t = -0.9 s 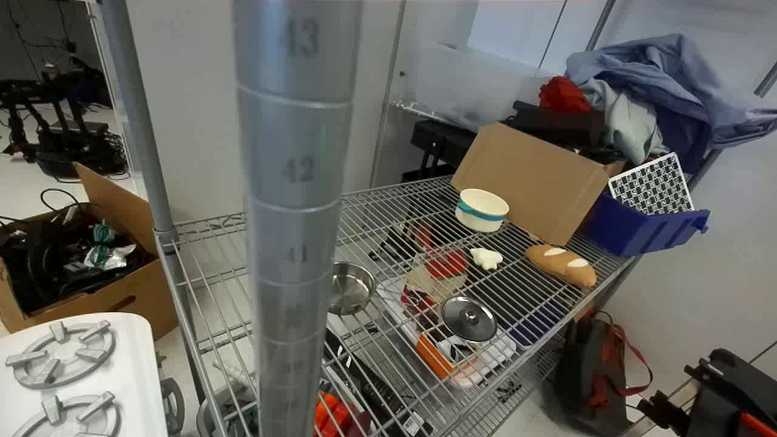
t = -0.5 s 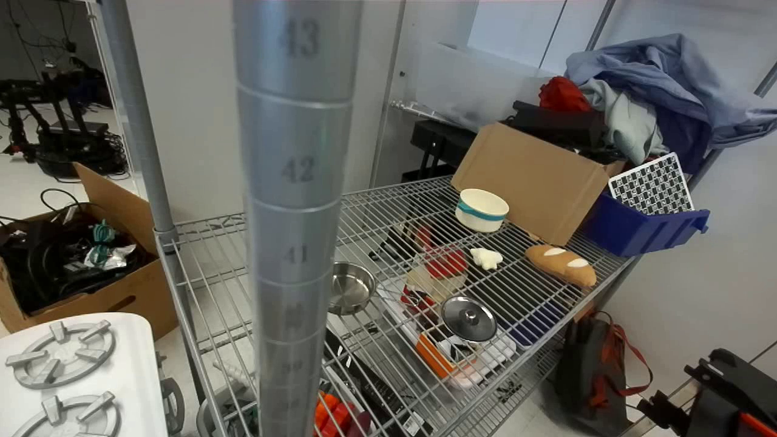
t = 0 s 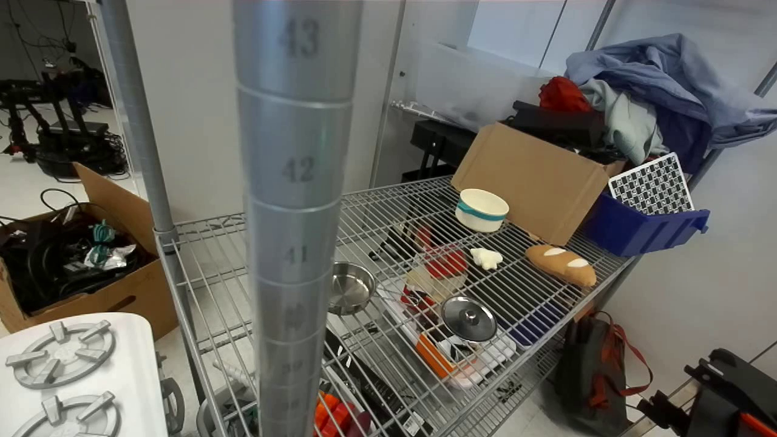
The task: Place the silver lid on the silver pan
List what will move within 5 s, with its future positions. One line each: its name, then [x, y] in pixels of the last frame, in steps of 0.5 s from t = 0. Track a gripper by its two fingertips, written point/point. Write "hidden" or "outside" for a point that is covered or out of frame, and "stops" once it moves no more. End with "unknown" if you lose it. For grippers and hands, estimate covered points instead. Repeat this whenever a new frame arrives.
gripper: outside outside outside [760, 132]/[726, 128] [637, 255]/[594, 270] [620, 285]/[575, 305] [614, 294]/[568, 313] [573, 289]/[529, 303] [528, 299]/[486, 311] [500, 302]/[458, 313] [471, 312]/[453, 317]

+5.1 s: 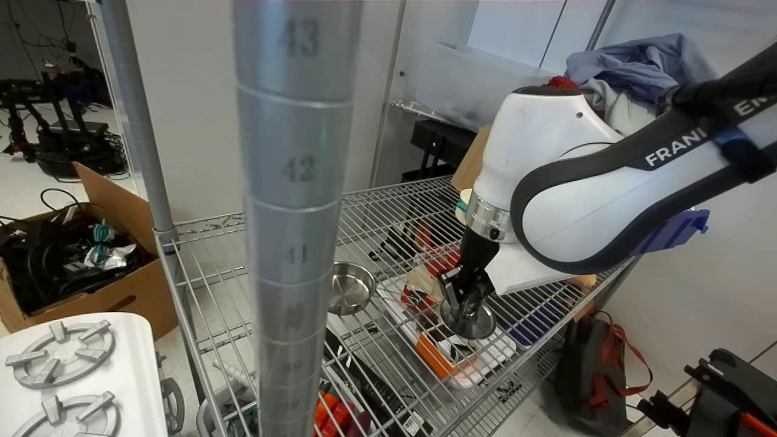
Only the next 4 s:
silver lid: [467, 318] [465, 306] [439, 239] [394, 250] [357, 262] [351, 270] [349, 276] [347, 281] [346, 285]
gripper: [470, 310]/[454, 314] [467, 302]/[458, 304] [444, 233]/[434, 233] [400, 243]/[389, 243] [361, 250]/[350, 250] [356, 259]/[345, 260] [353, 272]/[342, 273] [359, 271]/[327, 273] [363, 227]/[305, 225]

